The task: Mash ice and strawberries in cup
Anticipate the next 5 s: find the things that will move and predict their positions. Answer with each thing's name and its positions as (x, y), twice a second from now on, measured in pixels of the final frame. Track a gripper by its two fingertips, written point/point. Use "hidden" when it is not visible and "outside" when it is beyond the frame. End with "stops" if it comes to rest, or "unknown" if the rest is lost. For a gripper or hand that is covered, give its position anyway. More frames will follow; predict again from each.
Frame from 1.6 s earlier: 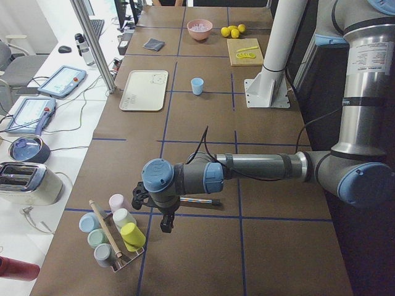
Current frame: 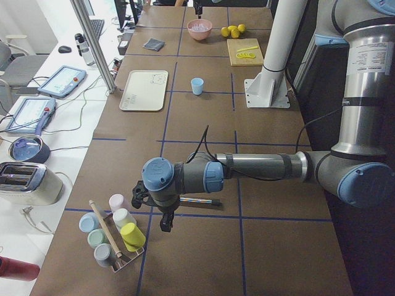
clear ice cube: (203, 27) (203, 27) (203, 27) (203, 27) (203, 27) (203, 27) (203, 27) (203, 27) (202, 25) (200, 19) (197, 15)
robot's right gripper: (201, 21)/(198, 18) (202, 24)/(199, 21) (202, 26)/(200, 22) (203, 28)/(201, 24) (204, 29)/(201, 26) (204, 29)/(202, 26) (204, 29)/(202, 26) (204, 30)/(201, 26) (203, 29)/(202, 27) (201, 23)/(200, 22) (198, 16)/(197, 15)

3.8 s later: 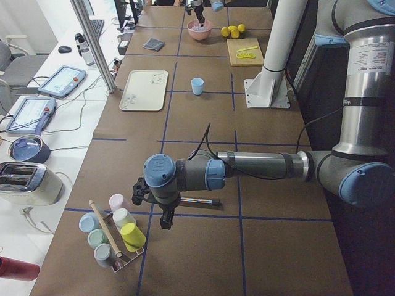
clear ice cube: (203, 27) (201, 21) (199, 16) (194, 20) (189, 28) (191, 45) (193, 61) (194, 78) (196, 80) hidden hidden
robot's right gripper: (204, 29)/(202, 27) (202, 27)/(201, 25) (200, 18)/(199, 16) (193, 17)/(192, 16) (190, 34)/(190, 33) (193, 60)/(193, 58) (194, 78)/(194, 76) (195, 81)/(195, 79) (196, 81)/(197, 79) (197, 82)/(197, 79) (197, 83)/(198, 75)

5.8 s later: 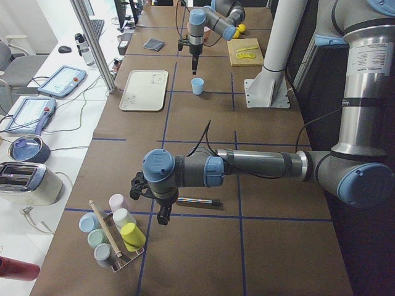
robot's right gripper: (195, 75)/(196, 67) (200, 50)/(200, 44) (204, 31)/(203, 25) (208, 24)/(205, 19) (207, 25)/(204, 19) (206, 27)/(203, 22) (203, 29)/(201, 25) (205, 32)/(202, 27) (206, 33)/(204, 30) stops

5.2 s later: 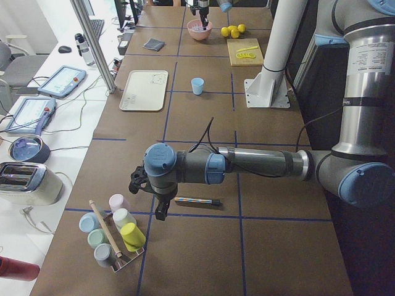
clear ice cube: (204, 30) (199, 29) (194, 28) (196, 45) (198, 66) (198, 78) (198, 79) (197, 80) hidden hidden hidden
robot's right gripper: (206, 32)/(205, 31) (204, 26)/(204, 25) (195, 27)/(195, 25) (196, 49)/(196, 47) (200, 73)/(200, 71) (198, 80)/(199, 78) (198, 81)/(198, 79) (198, 82)/(198, 77) (197, 82)/(199, 76) (197, 82)/(199, 73) (194, 67)/(196, 60)

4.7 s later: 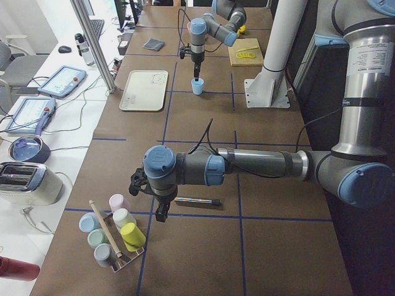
robot's right gripper: (197, 81)/(199, 72) (194, 58)/(195, 51) (195, 32)/(194, 26) (195, 22)/(194, 16) (196, 24)/(195, 19) (196, 28)/(196, 23) (197, 30)/(196, 25) (197, 32)/(197, 27) stops

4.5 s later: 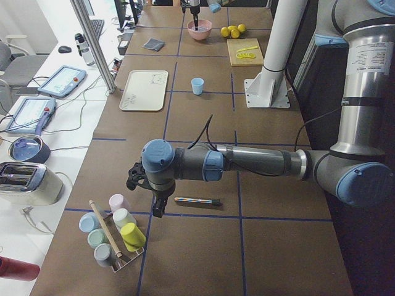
clear ice cube: (197, 30) (196, 28) (195, 27) (194, 29) (192, 35) (191, 44) (195, 65) (197, 76) (197, 78) (196, 81) hidden
robot's right gripper: (198, 33)/(197, 29) (198, 33)/(197, 29) (197, 31)/(196, 30) (196, 25)/(195, 23) (190, 25)/(190, 24) (192, 48)/(192, 46) (197, 71)/(197, 69) (198, 78)/(198, 76) (197, 81)/(198, 78) (197, 82)/(198, 77) (196, 82)/(198, 74)

